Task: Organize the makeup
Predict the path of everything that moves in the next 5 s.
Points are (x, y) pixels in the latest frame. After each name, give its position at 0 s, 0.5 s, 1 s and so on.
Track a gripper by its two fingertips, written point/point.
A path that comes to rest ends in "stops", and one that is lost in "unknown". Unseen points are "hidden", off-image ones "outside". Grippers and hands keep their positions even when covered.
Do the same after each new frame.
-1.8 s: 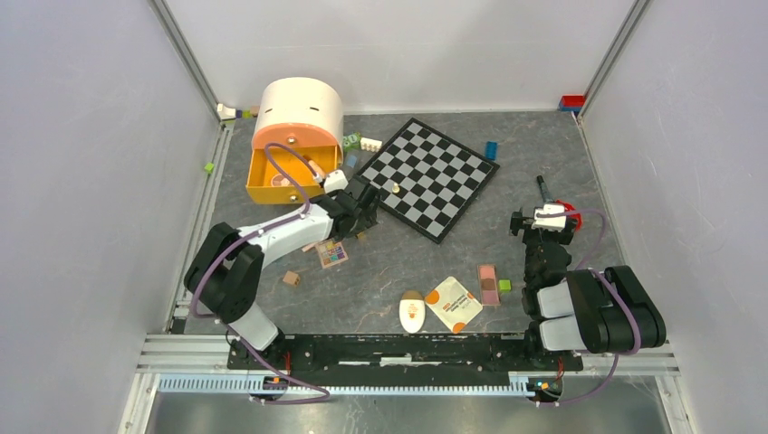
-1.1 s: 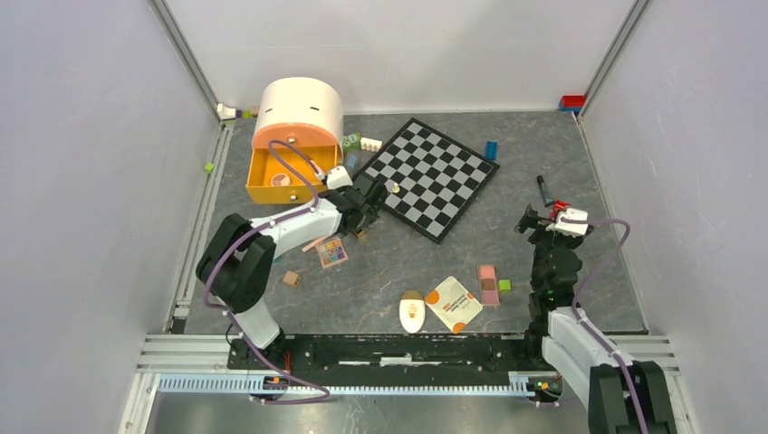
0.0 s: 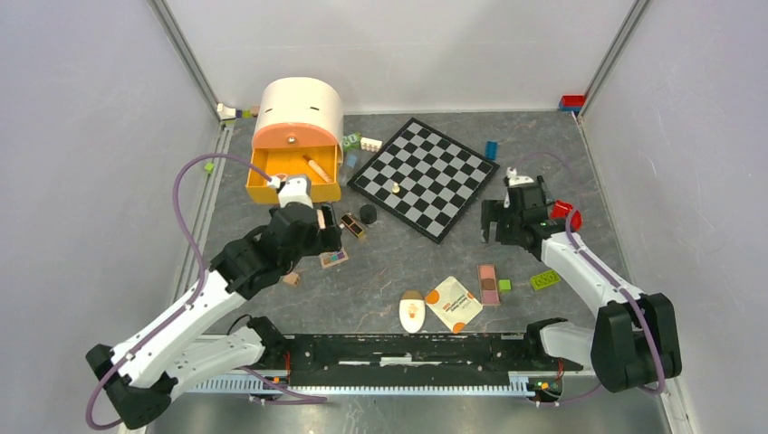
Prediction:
black mascara tube: (544, 191) (544, 191) (544, 191) hidden (544, 191) (544, 191) (542, 191) (522, 190) (459, 199) (389, 220) (350, 238)
robot's left gripper: (308, 233)/(339, 230) (288, 245)/(319, 242) (279, 250)/(311, 247) (278, 250)/(309, 247) (274, 249)/(306, 246) (281, 249)/(314, 247) (275, 248)/(307, 246) (270, 248)/(303, 245) (275, 237)/(309, 234) (322, 220)/(348, 217) (333, 221)/(352, 220)
robot's right gripper: (484, 234)/(517, 235) (475, 263)/(506, 260) (472, 275)/(500, 270) (475, 246)/(507, 241) (506, 190)/(539, 187) (526, 187)/(555, 188) (531, 192)/(549, 193) (523, 197)/(528, 198) (475, 189)/(479, 188) (373, 225)/(377, 223) (343, 238)/(345, 236)

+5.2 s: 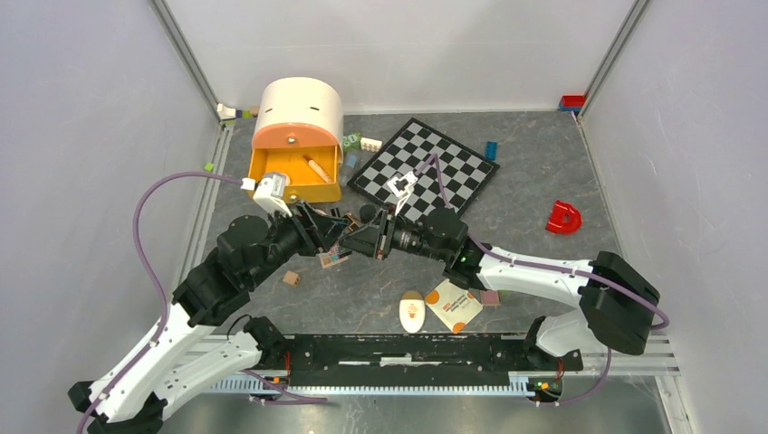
black mascara tube: (342, 242) (341, 242) (340, 242) (340, 242) hidden (294, 180) (295, 171) stops
robot's left gripper: (335, 221)/(350, 220) (336, 223)/(345, 222) (340, 225)/(345, 224) (339, 222)/(344, 222) (316, 197)/(321, 196) (287, 171)/(290, 168) (282, 165)/(284, 161) (283, 172)/(284, 168) (284, 169)/(285, 165) (288, 171)/(290, 161) (286, 163)/(290, 149)
robot's right gripper: (339, 240)/(342, 238) (339, 241)/(341, 239) (340, 240)/(343, 238) (344, 233)/(361, 221) (396, 228)/(422, 216) (418, 238)/(446, 227) (426, 242)/(454, 232) (429, 245)/(457, 237) (430, 247)/(459, 238) (432, 247)/(461, 238) (438, 247)/(468, 239)

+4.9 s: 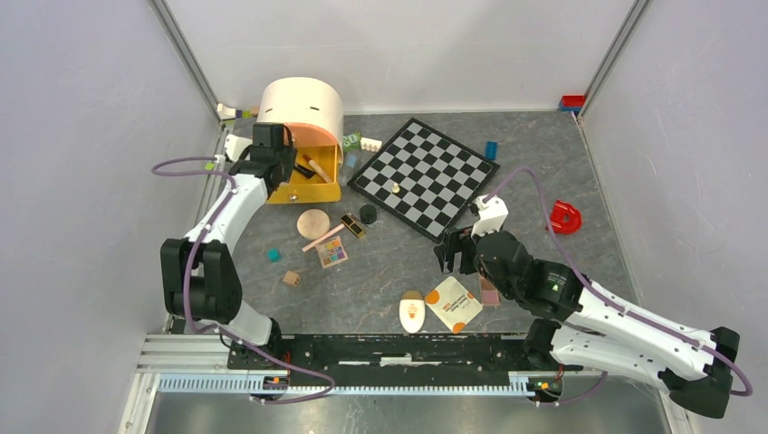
pink blush palette: (488, 285) (488, 285) (488, 285) (488, 285) (484, 280) (472, 264) (473, 264) hidden hidden (420, 249) (399, 259)
robot's left gripper: (287, 166)/(291, 152) (277, 151)/(286, 136) (295, 215)/(309, 204) (300, 226)/(313, 215) (301, 229)/(314, 218) (300, 232)/(314, 221) (300, 235)/(314, 224) (301, 238)/(314, 227) (311, 233)/(325, 222) (353, 242)/(373, 238) (375, 248)/(391, 247)
robot's right gripper: (436, 247)/(466, 238) (460, 244)/(494, 239) (471, 262)/(503, 259) (473, 269)/(498, 268) (469, 262)/(486, 260) (453, 252)/(480, 247) (457, 267)/(482, 263) (467, 272)/(484, 270) (452, 265)/(468, 259) (423, 263)/(437, 253) (405, 275)/(415, 261)

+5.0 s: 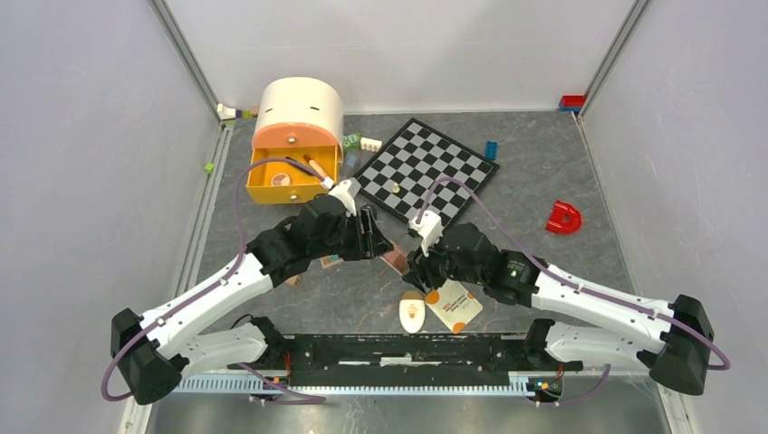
pink blush palette: (397, 260) (392, 263) (391, 261) (348, 216) (318, 167) (304, 162) (311, 166) (312, 170) hidden hidden hidden
robot's left gripper: (376, 247)/(392, 246) (386, 246)/(390, 246) (381, 243)/(384, 243) (338, 201)/(341, 200) (304, 152)/(306, 151) (290, 145)/(292, 143) (299, 151)/(301, 150) (302, 160)/(303, 159) (299, 162)/(305, 158) (290, 161)/(300, 155) (247, 176)/(276, 158)
robot's right gripper: (404, 276)/(414, 261) (401, 277)/(410, 262) (401, 276)/(417, 255) (410, 271)/(428, 250) (419, 275)/(438, 254) (421, 276)/(440, 255) (424, 280)/(443, 259) (425, 281)/(445, 260) (425, 281)/(445, 261) (431, 277)/(453, 258) (446, 266)/(476, 252)

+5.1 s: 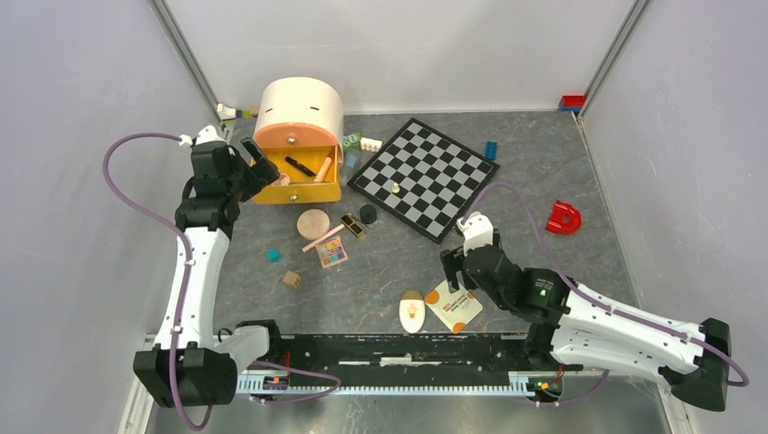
white and orange sachet: (454, 303) (454, 303) (454, 303) (452, 304) (456, 300) (472, 286) (479, 279) stops
robot's left gripper: (245, 186)/(274, 167) (254, 208)/(280, 186) (302, 242)/(331, 228) (294, 246)/(323, 232) (293, 249)/(322, 236) (293, 249)/(322, 236) (292, 251)/(321, 238) (290, 263)/(319, 247) (298, 265)/(325, 250) (310, 265)/(339, 252) (315, 256)/(344, 243)
robot's right gripper: (445, 267)/(476, 253) (444, 276)/(476, 261) (454, 297)/(484, 281) (446, 309)/(472, 290) (444, 303)/(472, 284) (463, 278)/(494, 265) (458, 263)/(490, 251) (453, 267)/(483, 254) (451, 270)/(481, 257) stops

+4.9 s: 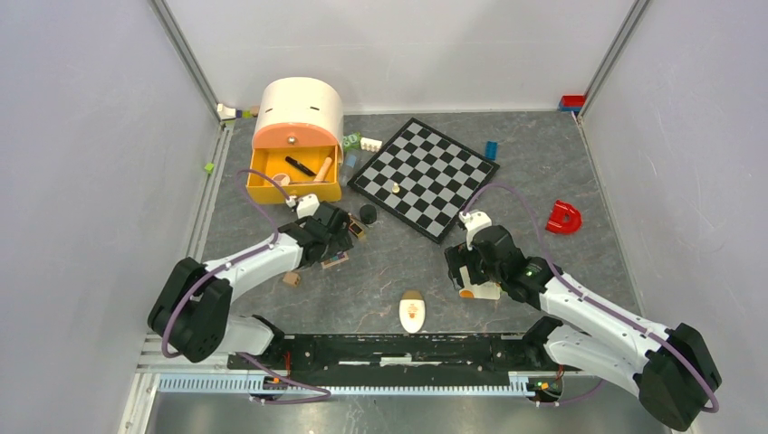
colorful square eyeshadow palette: (331, 252) (331, 252) (331, 253) (333, 256) (347, 267) hidden hidden hidden hidden hidden hidden
robot's left gripper: (314, 256)/(343, 244) (316, 256)/(345, 244) (315, 258)/(342, 247) (318, 258)/(341, 249) (339, 268)/(365, 264) (378, 282)/(403, 290) (402, 285)/(427, 297) (403, 284)/(427, 296) (401, 281)/(426, 292) (386, 273)/(412, 283) (357, 282)/(385, 289)
robot's right gripper: (450, 273)/(480, 260) (451, 274)/(481, 260) (452, 274)/(481, 260) (452, 273)/(482, 259) (447, 271)/(476, 260) (423, 267)/(447, 266) (424, 277)/(442, 280) (425, 277)/(442, 280) (428, 276)/(451, 278) (449, 266)/(478, 270) (453, 266)/(484, 268)

